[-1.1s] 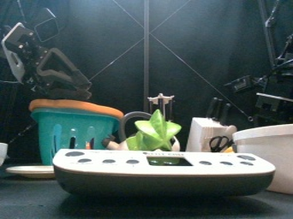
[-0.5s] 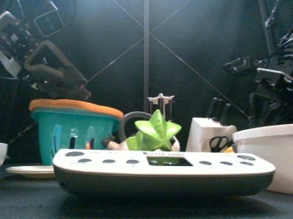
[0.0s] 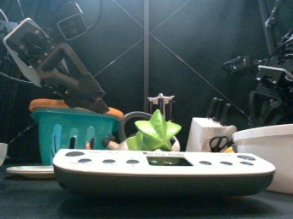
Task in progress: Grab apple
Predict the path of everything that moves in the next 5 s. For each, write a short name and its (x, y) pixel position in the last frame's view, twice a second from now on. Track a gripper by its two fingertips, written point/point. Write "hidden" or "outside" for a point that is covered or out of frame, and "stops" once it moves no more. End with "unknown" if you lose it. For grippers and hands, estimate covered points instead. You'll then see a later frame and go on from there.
white plastic bowl: (274, 157) (274, 157) (274, 157) (274, 157) (272, 157) (267, 158) (263, 158) stops
left gripper: (104, 93)/(108, 111) (119, 92)/(121, 108) (114, 96)/(116, 112) (109, 96)/(111, 113) (108, 97)/(110, 113) (107, 99)/(109, 115) (106, 100)/(108, 116) (106, 101)/(107, 116) (105, 101)/(107, 116) (104, 103)/(106, 117) (103, 103)/(105, 118)
right gripper: (250, 127)/(257, 128) (253, 114)/(259, 116) (255, 114)/(263, 116) (266, 134)/(276, 137) (274, 146)/(286, 150) (266, 148)/(279, 152) (257, 150)/(272, 155) (248, 135)/(256, 138) (247, 136)/(256, 139) (248, 150)/(261, 155) (239, 150)/(251, 155)

